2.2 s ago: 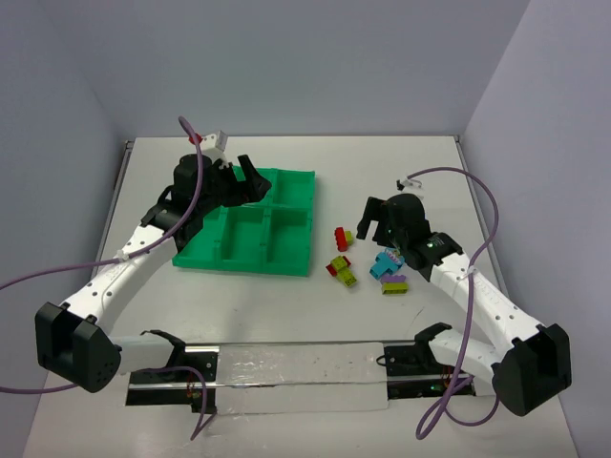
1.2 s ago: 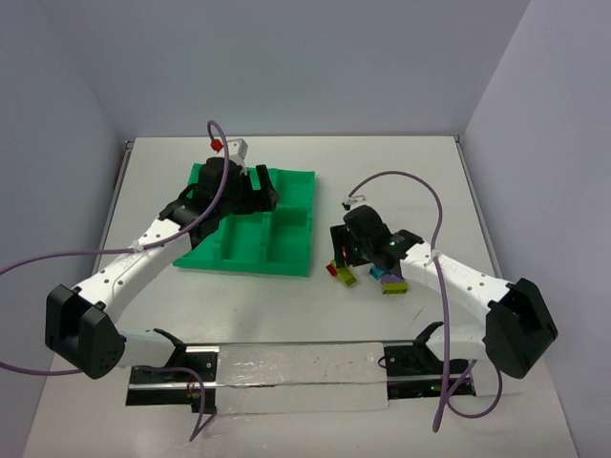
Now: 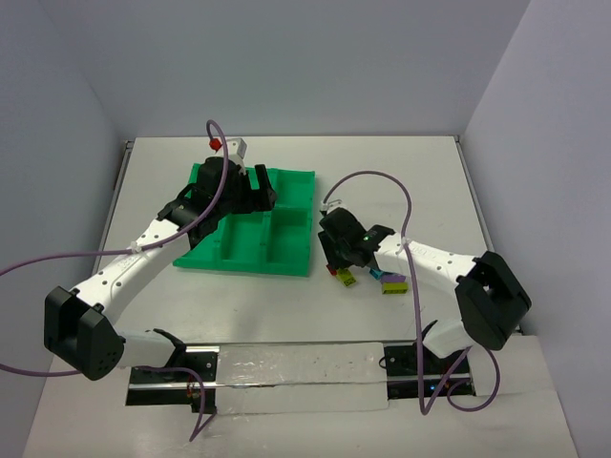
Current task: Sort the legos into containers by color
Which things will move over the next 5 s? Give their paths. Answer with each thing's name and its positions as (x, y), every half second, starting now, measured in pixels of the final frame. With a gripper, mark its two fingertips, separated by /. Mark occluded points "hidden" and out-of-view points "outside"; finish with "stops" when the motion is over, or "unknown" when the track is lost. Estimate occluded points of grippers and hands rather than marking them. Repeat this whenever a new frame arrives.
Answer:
small lime square brick: hidden hidden hidden (333, 213) (327, 203) (322, 201) (319, 202) (319, 201) (325, 194) (317, 187) (306, 181)
red rectangular brick: (338, 266) (335, 258) (331, 246) (325, 215) (318, 203) (314, 202) (310, 203) (305, 203) (298, 199) (277, 192) (255, 185)
lime rounded brick: (344, 274) (340, 266) (336, 256) (324, 223) (314, 210) (310, 208) (306, 209) (302, 211) (294, 207) (274, 201) (253, 195)
lime green brick: (348, 280) (345, 272) (341, 262) (335, 232) (326, 222) (322, 220) (318, 221) (314, 222) (306, 218) (285, 210) (262, 202)
robot's left gripper: (245, 197)/(275, 195) (245, 197)/(275, 195) (247, 196)/(277, 194) (272, 200)/(292, 203) (289, 202)/(295, 199) (297, 204)/(298, 203) (302, 205)/(302, 204) (303, 206)/(303, 205) (292, 203)/(292, 201) (272, 195)/(274, 193) (237, 186)/(244, 182)
robot's right gripper: (332, 262)/(345, 257) (332, 263)/(342, 259) (330, 242)/(341, 239) (330, 210)/(338, 211) (323, 194)/(328, 195) (320, 194)/(324, 194) (316, 195)/(320, 196) (313, 197)/(317, 197) (321, 189)/(324, 189) (329, 191)/(334, 192) (306, 184)/(315, 185)

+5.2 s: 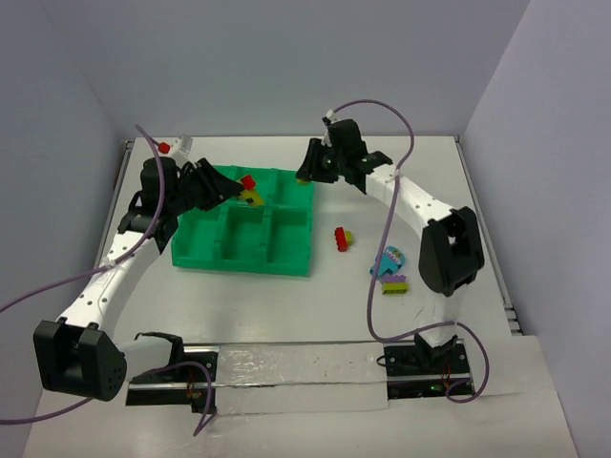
red rectangular brick: (247, 182) (246, 182) (249, 185) (256, 176) (261, 161) (264, 150) (264, 151) (264, 152) (264, 151) (262, 152) (259, 151)
lime rounded brick: (245, 193) (244, 194) (247, 197) (253, 185) (258, 169) (261, 158) (261, 159) (262, 160) (261, 160) (257, 159) (254, 157)
lime green brick: (255, 199) (254, 200) (256, 203) (264, 194) (270, 180) (273, 169) (273, 171) (273, 172) (273, 171) (279, 177) (292, 177)
robot's left gripper: (235, 190)/(242, 185) (234, 190)/(241, 186) (236, 192)/(243, 188) (248, 184)/(253, 182) (254, 160)/(256, 158) (257, 152)/(258, 150) (257, 154)/(258, 152) (257, 157)/(258, 155) (257, 153)/(258, 152) (257, 158)/(258, 156) (252, 153)/(253, 151)
robot's right gripper: (298, 176)/(307, 177) (289, 172)/(303, 174) (291, 185)/(308, 186) (291, 206)/(303, 201) (286, 199)/(298, 194) (279, 192)/(291, 188) (284, 182)/(292, 179) (275, 171)/(282, 170) (269, 171)/(272, 172) (272, 177)/(273, 177) (291, 179)/(293, 180)

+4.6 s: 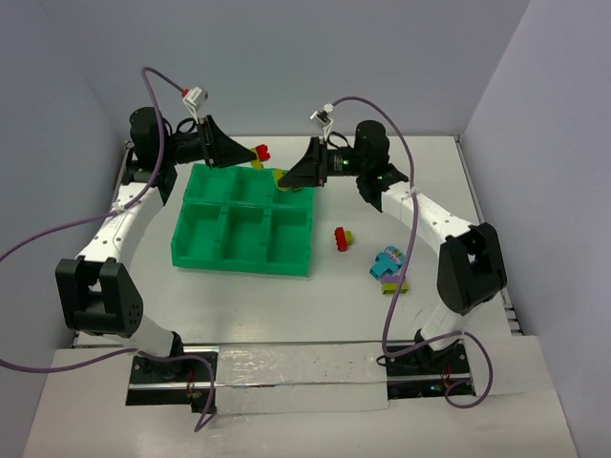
red rectangular brick: (262, 153) (259, 150) (251, 146) (249, 147) (248, 154) (249, 155) (256, 158) (265, 157) (269, 154) (270, 156) (273, 162)
lime rounded brick: (256, 159) (253, 156) (244, 156) (243, 156) (243, 163) (243, 164) (249, 168) (259, 166) (263, 161) (263, 163) (265, 168)
lime green brick: (281, 179) (296, 177) (302, 203) (303, 199) (303, 188) (291, 176) (284, 199) stops
robot's left gripper: (254, 155)/(255, 154) (251, 153)/(252, 151) (241, 152)/(245, 149) (238, 154)/(243, 150) (237, 161)/(243, 156) (237, 162)/(243, 157) (244, 165)/(250, 161) (256, 162)/(259, 159) (263, 158)/(261, 152) (263, 162)/(261, 155) (266, 168)/(264, 161)
robot's right gripper: (279, 182)/(280, 182) (294, 178)/(298, 179) (299, 208)/(308, 207) (301, 204)/(311, 204) (300, 189)/(310, 188) (285, 175)/(301, 175) (288, 180)/(306, 180) (283, 165)/(299, 163) (283, 162)/(295, 159) (291, 166)/(299, 148) (281, 162)/(285, 141)

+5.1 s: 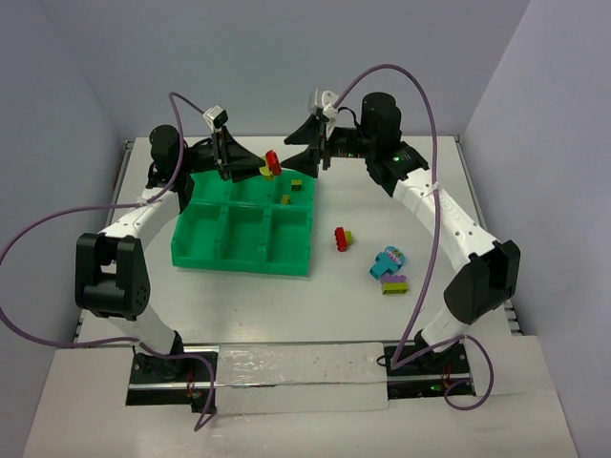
red rectangular brick: (273, 163) (273, 165) (273, 166) (273, 165) (273, 166) (280, 171) (293, 169) (298, 183) (306, 210) (323, 217) (342, 220)
lime rounded brick: (265, 169) (266, 172) (266, 173) (266, 173) (266, 173) (270, 179) (263, 185) (262, 183) (261, 173) (277, 175) (288, 189)
robot's left gripper: (266, 168)/(265, 162) (266, 171)/(265, 164) (266, 173)/(265, 166) (266, 171)/(265, 164) (266, 172)/(265, 165) (270, 176)/(270, 170) (263, 186)/(264, 180) (254, 171)/(258, 165) (253, 170)/(260, 164) (278, 164)/(286, 160) (280, 176)/(298, 168)
robot's right gripper: (280, 163)/(283, 142) (274, 170)/(274, 149) (272, 168)/(271, 157) (269, 172)/(267, 157) (268, 171)/(267, 159) (276, 175)/(276, 163) (287, 168)/(289, 158) (297, 158)/(303, 150) (301, 195)/(310, 191) (325, 201)/(336, 201) (346, 205)/(357, 206)

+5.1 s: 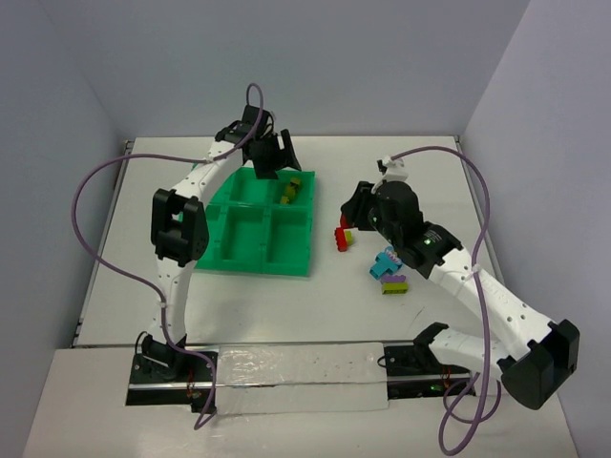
red rectangular brick: (346, 220) (308, 226) (297, 239) (295, 247) stops
red rectangular brick: (341, 239) (341, 239) (341, 239) (341, 239) (341, 239) (341, 239) (341, 239) (339, 239) (339, 230) (333, 213) (327, 207)
robot's left gripper: (278, 177)/(300, 169) (246, 148)/(273, 138) (229, 155)/(256, 143) (229, 160)/(256, 148) (235, 162)/(262, 150) (237, 162)/(263, 151) (237, 159)/(264, 149) (239, 160)/(266, 150) (241, 161)/(267, 150) (284, 169)/(304, 161) (312, 193)/(329, 184)
robot's right gripper: (343, 207)/(355, 207) (299, 211)/(310, 210) (276, 224)/(292, 220) (324, 200)/(342, 200) (349, 237)/(365, 238) (334, 232)/(356, 234) (336, 235)/(350, 235) (333, 236)/(351, 236) (333, 237)/(347, 238) (327, 202)/(340, 201) (322, 206)/(335, 204)

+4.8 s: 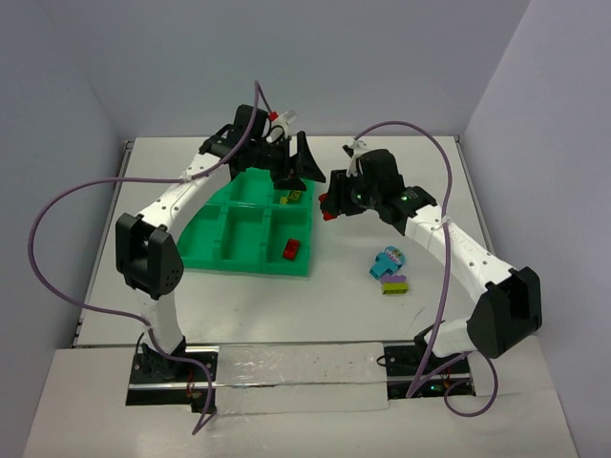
red rectangular brick: (327, 207) (327, 207) (326, 209) (326, 211) (322, 205) (319, 195) (321, 188) (319, 186) (318, 188) (302, 196) (270, 203)
small lime square brick: hidden hidden hidden hidden hidden (329, 191) (329, 184) (329, 183) (327, 184) (331, 172) (339, 159)
robot's left gripper: (307, 187)/(325, 179) (316, 199)/(333, 191) (320, 204)/(330, 198) (323, 203)/(329, 200) (318, 200)/(323, 197) (318, 185)/(321, 182) (318, 180)/(320, 177) (318, 179)/(319, 176) (317, 179)/(318, 177) (302, 191)/(304, 189) (260, 196)/(266, 192)
robot's right gripper: (322, 206)/(335, 204) (322, 206)/(335, 204) (321, 208)/(334, 205) (321, 208)/(334, 205) (324, 204)/(341, 200) (332, 195)/(342, 195) (327, 191)/(331, 192) (327, 188)/(327, 189) (326, 188)/(327, 189) (329, 180)/(330, 182) (336, 159)/(343, 162)

